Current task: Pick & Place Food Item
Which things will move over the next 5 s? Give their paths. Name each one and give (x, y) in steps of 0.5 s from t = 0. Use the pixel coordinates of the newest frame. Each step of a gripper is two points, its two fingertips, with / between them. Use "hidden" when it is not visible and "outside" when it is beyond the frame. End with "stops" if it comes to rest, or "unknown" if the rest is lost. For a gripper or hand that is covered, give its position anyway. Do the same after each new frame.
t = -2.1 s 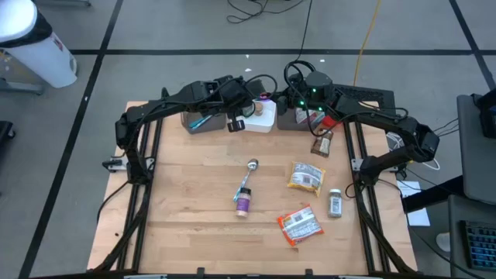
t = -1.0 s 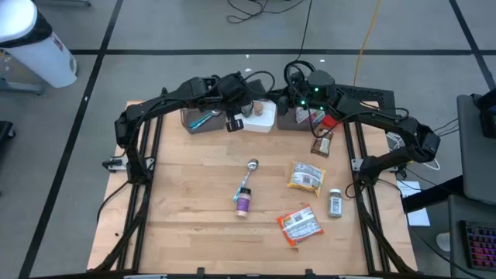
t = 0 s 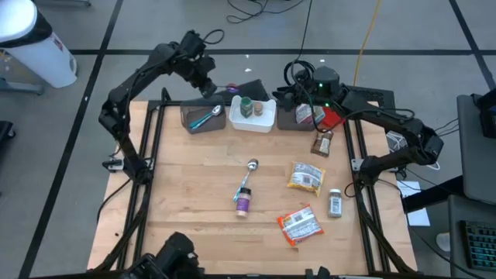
iridescent purple spoon: (222, 87) (210, 102) (202, 105) (204, 111) (205, 116) (205, 119) (205, 119) (208, 122) stops
robot's left gripper: (215, 91)/(215, 91) (205, 106)/(205, 106) (199, 111)/(199, 111) (203, 117)/(203, 117) (206, 123)/(206, 123) (205, 122)/(205, 122) (204, 123)/(204, 123) (202, 122)/(205, 123) (203, 103)/(207, 105) (193, 70)/(196, 73) (195, 112)/(197, 115)
robot's right gripper: (272, 92)/(276, 89) (273, 98)/(277, 95) (272, 97)/(276, 94) (271, 98)/(275, 96) (271, 98)/(275, 96) (271, 98)/(275, 96) (271, 98)/(275, 96) (271, 98)/(275, 96) (271, 99)/(275, 96) (271, 99)/(275, 96) (268, 101)/(272, 100)

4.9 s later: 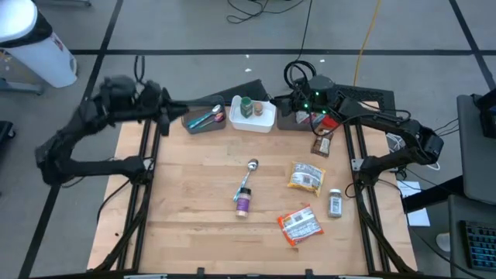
robot's left gripper: (189, 105)/(191, 109) (218, 131)/(218, 133) (225, 138)/(225, 140) (221, 121)/(222, 124) (216, 112)/(216, 114) (217, 113)/(217, 115) (218, 116)/(218, 119) (225, 135)/(225, 138) (225, 138)/(225, 142) (225, 139)/(225, 143) (225, 134)/(225, 137)
robot's right gripper: (269, 100)/(273, 99) (255, 111)/(260, 109) (232, 133)/(236, 131) (234, 128)/(236, 126) (238, 113)/(240, 111) (238, 111)/(240, 110) (238, 111)/(240, 110) (245, 119)/(245, 114) (268, 135)/(272, 128) (286, 148)/(291, 143) (279, 145)/(284, 140)

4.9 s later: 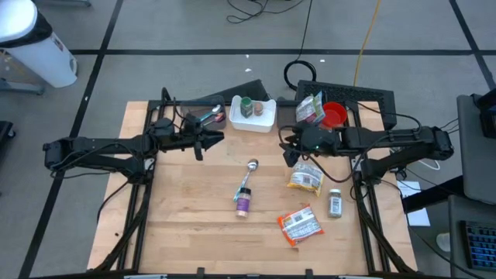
robot's right gripper: (279, 145)/(284, 140) (278, 152)/(283, 149) (278, 150)/(277, 152) (263, 151)/(264, 147) (278, 180)/(287, 179) (318, 202)/(329, 202) (328, 207)/(340, 207) (329, 207)/(340, 207) (335, 205)/(346, 205) (331, 208)/(341, 207) (329, 207)/(346, 206)

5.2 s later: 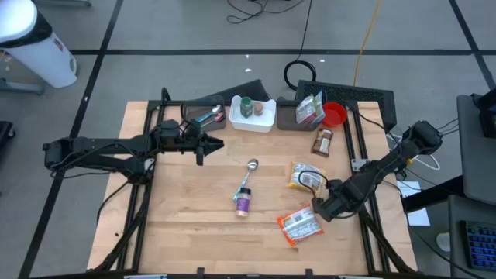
white-capped spice bottle: hidden hidden hidden (320, 192) (303, 168) (282, 144) (279, 141) (286, 141) stops
robot's left gripper: (224, 142)/(225, 145) (224, 142)/(225, 146) (224, 141)/(225, 144) (224, 140)/(225, 143) (225, 136)/(225, 139) (238, 137)/(237, 140) (275, 132)/(274, 134) (284, 127)/(282, 132) (280, 123)/(281, 128) (281, 125)/(282, 130) (283, 125)/(285, 132)
robot's right gripper: (324, 210)/(342, 209) (326, 211)/(344, 212) (329, 211)/(341, 211) (321, 210)/(330, 211) (294, 174)/(299, 177) (272, 145)/(275, 143) (271, 151)/(271, 146) (273, 149)/(273, 144) (281, 150)/(280, 145) stops

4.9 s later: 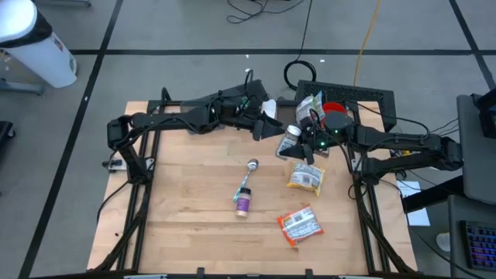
white-capped spice bottle: (288, 143) (284, 145) (284, 144) (284, 144) (284, 144) (284, 142) (264, 111) (239, 105) (239, 115) (246, 118) (251, 119)
robot's left gripper: (283, 125)/(285, 132) (291, 127)/(294, 136) (292, 129)/(296, 138) (292, 130)/(295, 137) (294, 130)/(295, 136) (294, 127)/(295, 134) (271, 98)/(275, 106) (244, 91)/(250, 98) (242, 104)/(248, 109) (247, 103)/(251, 107) (254, 106)/(257, 112)
robot's right gripper: (280, 152)/(279, 147) (276, 155)/(275, 150) (276, 155)/(275, 150) (276, 155)/(275, 150) (276, 155)/(275, 150) (276, 155)/(275, 147) (276, 146)/(276, 140) (276, 144)/(277, 138) (277, 144)/(281, 139) (272, 138)/(276, 131) (261, 134)/(262, 126)

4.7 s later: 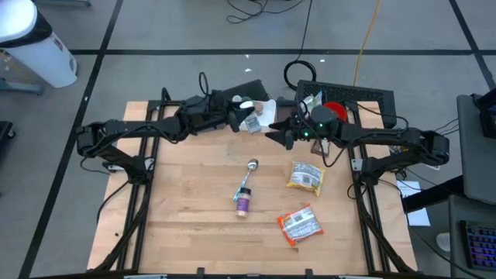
white-capped spice bottle: (250, 117) (252, 121) (254, 125) (255, 128) (255, 131) (255, 134) (256, 138) (257, 143) (259, 144) (259, 145) (252, 131)
robot's left gripper: (250, 102)/(254, 107) (255, 108)/(258, 113) (256, 109)/(259, 114) (257, 111)/(259, 117) (256, 111)/(260, 118) (257, 113)/(260, 121) (256, 118)/(256, 124) (253, 128)/(253, 134) (261, 138)/(260, 142) (260, 143)/(259, 146) (259, 143)/(258, 147)
robot's right gripper: (265, 133)/(268, 126) (260, 133)/(260, 126) (260, 135)/(259, 129) (260, 136)/(259, 131) (261, 139)/(259, 134) (261, 142)/(259, 137) (263, 144)/(261, 140) (265, 148)/(262, 144) (266, 151)/(263, 147) stops

